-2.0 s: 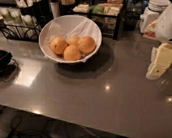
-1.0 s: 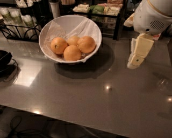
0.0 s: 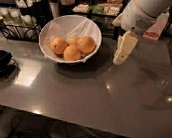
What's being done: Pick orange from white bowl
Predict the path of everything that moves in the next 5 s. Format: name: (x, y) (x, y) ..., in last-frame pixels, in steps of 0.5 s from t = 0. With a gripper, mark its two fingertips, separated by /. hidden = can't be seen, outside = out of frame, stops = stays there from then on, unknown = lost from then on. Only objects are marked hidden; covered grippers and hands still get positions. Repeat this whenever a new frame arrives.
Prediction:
robot gripper: (117, 62)/(113, 23) (114, 61)/(112, 23) (103, 58)/(106, 23) (99, 56)/(103, 22) (95, 55)/(99, 23) (91, 54)/(94, 25) (87, 54)/(90, 27) (86, 52)/(88, 28) (85, 53)/(87, 24) (85, 52)/(88, 23) (86, 52)/(88, 21)

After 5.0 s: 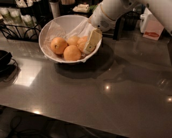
large orange: (87, 44) (87, 44) (87, 44) (87, 44) (87, 44) (87, 44) (87, 44) (86, 44) (86, 44) (85, 42) (80, 35)
robot gripper: (86, 52)/(88, 21) (86, 52)/(88, 22) (84, 51)/(87, 25) (85, 54)/(87, 29) (85, 56)/(87, 34) (84, 56)/(87, 35) (84, 54)/(87, 36) (84, 54)/(87, 36) (84, 54)/(87, 36) (83, 52)/(85, 34) (79, 47)/(81, 25)

